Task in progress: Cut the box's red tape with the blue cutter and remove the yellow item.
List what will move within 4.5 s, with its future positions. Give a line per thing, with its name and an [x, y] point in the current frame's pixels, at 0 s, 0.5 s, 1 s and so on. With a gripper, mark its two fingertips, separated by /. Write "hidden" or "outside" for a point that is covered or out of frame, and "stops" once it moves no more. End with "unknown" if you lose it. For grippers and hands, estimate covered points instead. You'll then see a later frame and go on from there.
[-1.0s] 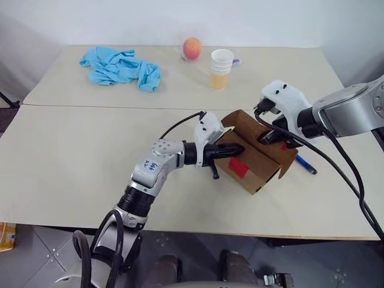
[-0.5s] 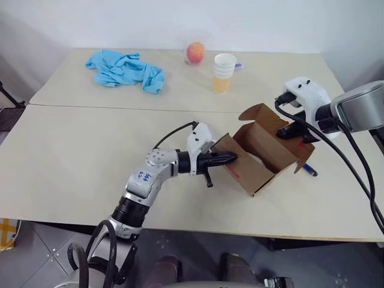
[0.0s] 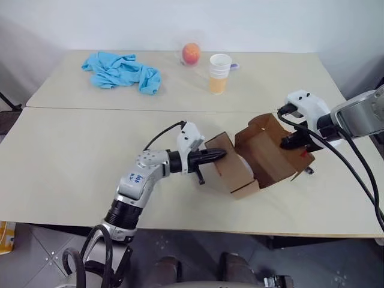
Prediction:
brown cardboard box: [259, 156] [252, 161] [250, 160] [244, 158] [253, 160] [247, 158] [249, 156] [239, 153] [241, 154] [242, 155]
yellow and white egg-shaped toy: [239, 167] [232, 173] [224, 176] [218, 174] [225, 176] [219, 174] [222, 160] [204, 107] [156, 132] [108, 157]
left gripper: [226, 151]/[227, 153] [205, 164]/[207, 166] [178, 155]/[187, 166] [112, 169]/[123, 187] [148, 136]/[154, 158] [219, 164]/[225, 181] [220, 148]/[225, 162] [195, 96]/[203, 106] [134, 123]/[148, 136] [73, 151]/[94, 166]
right gripper: [281, 142]/[281, 146] [277, 150]/[276, 154] [269, 153]/[268, 155] [307, 126]/[296, 156] [313, 148]/[305, 185] [333, 168]/[319, 204] [321, 168]/[305, 206] [285, 154]/[276, 194] [274, 154]/[269, 193] [264, 154]/[262, 192]

